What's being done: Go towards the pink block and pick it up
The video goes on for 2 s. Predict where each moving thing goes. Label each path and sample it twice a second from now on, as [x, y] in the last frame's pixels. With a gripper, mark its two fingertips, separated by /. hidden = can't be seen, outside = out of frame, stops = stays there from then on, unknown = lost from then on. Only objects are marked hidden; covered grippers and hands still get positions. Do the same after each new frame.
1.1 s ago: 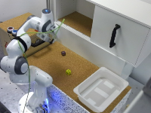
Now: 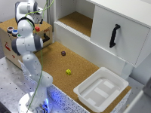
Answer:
gripper: [40, 23]/[32, 21] [41, 25]/[34, 23] [41, 27]/[33, 25] [38, 27]/[34, 25] [38, 25]/[35, 24]

